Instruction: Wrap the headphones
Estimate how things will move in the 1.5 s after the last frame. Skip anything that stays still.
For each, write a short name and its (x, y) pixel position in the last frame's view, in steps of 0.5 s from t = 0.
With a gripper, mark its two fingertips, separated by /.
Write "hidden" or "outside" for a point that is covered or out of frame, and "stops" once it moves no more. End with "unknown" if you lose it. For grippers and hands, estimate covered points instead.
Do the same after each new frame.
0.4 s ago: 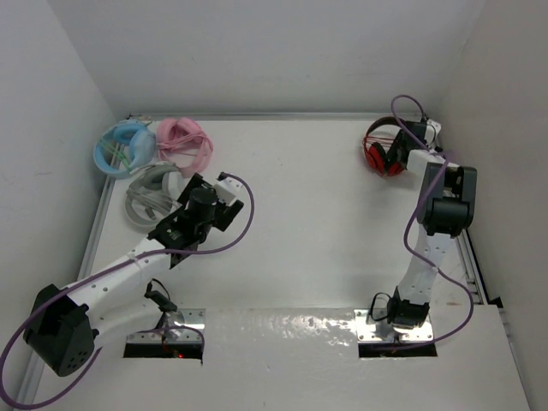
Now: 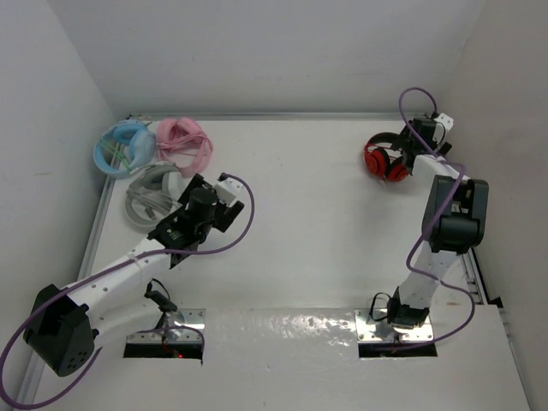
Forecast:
robot's left gripper: (198, 190)/(225, 208) (197, 189)/(224, 208) (201, 205)/(225, 226) (203, 205)/(227, 226)
robot's right gripper: (403, 146)/(427, 161) (390, 165)/(415, 180) (383, 203)/(406, 218) (378, 217)/(401, 229)

